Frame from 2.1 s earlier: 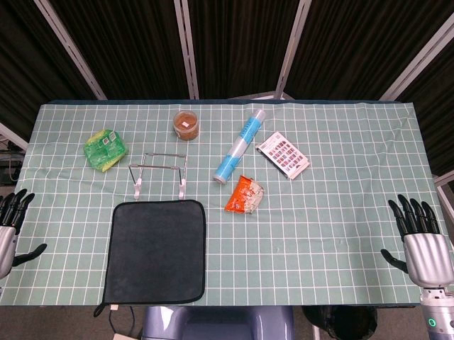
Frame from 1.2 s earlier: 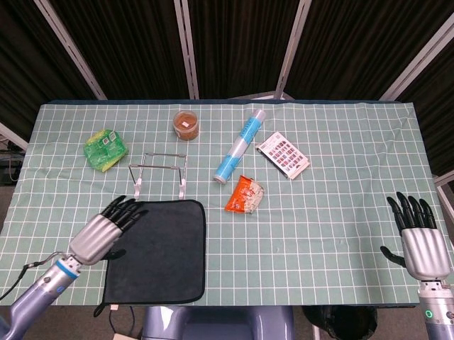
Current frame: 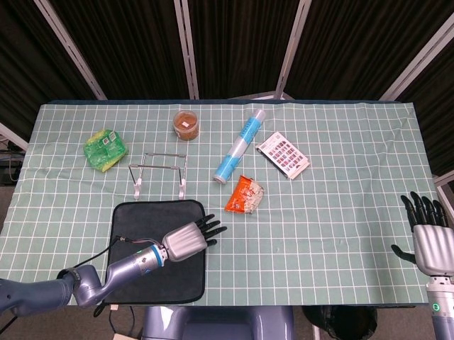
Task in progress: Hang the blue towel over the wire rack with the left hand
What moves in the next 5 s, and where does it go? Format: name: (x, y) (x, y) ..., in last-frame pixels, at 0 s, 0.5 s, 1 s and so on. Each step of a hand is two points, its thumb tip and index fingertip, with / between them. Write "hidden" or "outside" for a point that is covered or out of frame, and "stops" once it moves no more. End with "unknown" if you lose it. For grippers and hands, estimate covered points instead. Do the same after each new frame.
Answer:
blue and dark grey towel: (156, 253) (156, 253) (156, 253) (156, 253) (154, 253) (144, 253) (138, 254) (135, 254) stops
left robot hand: (216, 242)/(227, 228) (215, 242)/(226, 227) (212, 242)/(225, 227) (211, 242)/(226, 227) (207, 241)/(221, 224) (173, 245)/(189, 225) (147, 246)/(161, 227) (135, 247)/(150, 227) (126, 247)/(140, 227) (115, 251)/(135, 226) (106, 260)/(133, 226)
right robot hand: (392, 246)/(402, 196) (391, 246)/(400, 197) (390, 246)/(399, 197) (390, 246)/(399, 197) (389, 247)/(397, 198) (387, 249)/(395, 198) (383, 250)/(389, 200) stops

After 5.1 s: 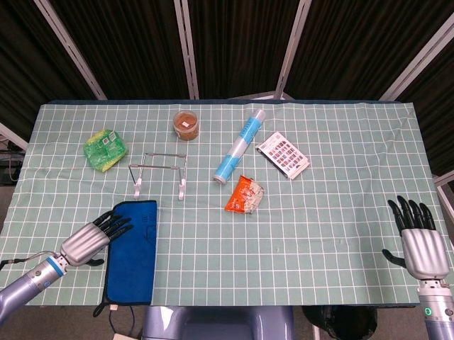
blue and dark grey towel: (132, 254) (132, 254) (132, 254) (132, 254) (132, 254) (131, 255) (134, 243) (138, 206) (151, 176) (157, 167) (158, 166)
left robot hand: (104, 261)/(133, 226) (113, 234)/(133, 195) (135, 215)/(146, 195) (147, 212)/(154, 198) (149, 213)/(153, 204) (147, 213)/(149, 207) (139, 205)/(141, 199) (127, 178)/(130, 172) (139, 150)/(144, 143) (150, 134)/(154, 128) (151, 132)/(155, 125)
right robot hand: (382, 250)/(389, 200) (382, 251)/(388, 201) (385, 250)/(393, 200) (386, 249)/(393, 200) (386, 249)/(393, 200) (385, 249)/(391, 200) (383, 249)/(390, 199) (383, 249)/(390, 199) (387, 249)/(397, 199) (391, 248)/(402, 198) (392, 248)/(403, 198)

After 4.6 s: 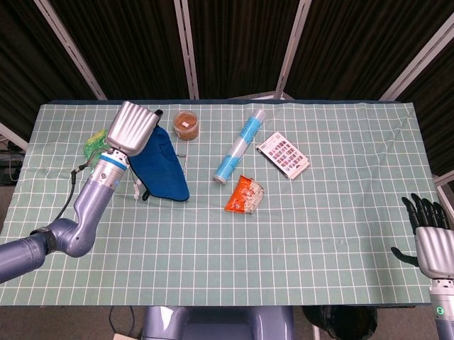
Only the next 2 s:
blue and dark grey towel: (158, 166) (158, 166) (160, 174) (160, 179) (160, 180)
left robot hand: (151, 132)/(155, 125) (150, 132)/(155, 125) (167, 147)/(173, 110) (171, 155)/(172, 105) (113, 180)/(108, 126)

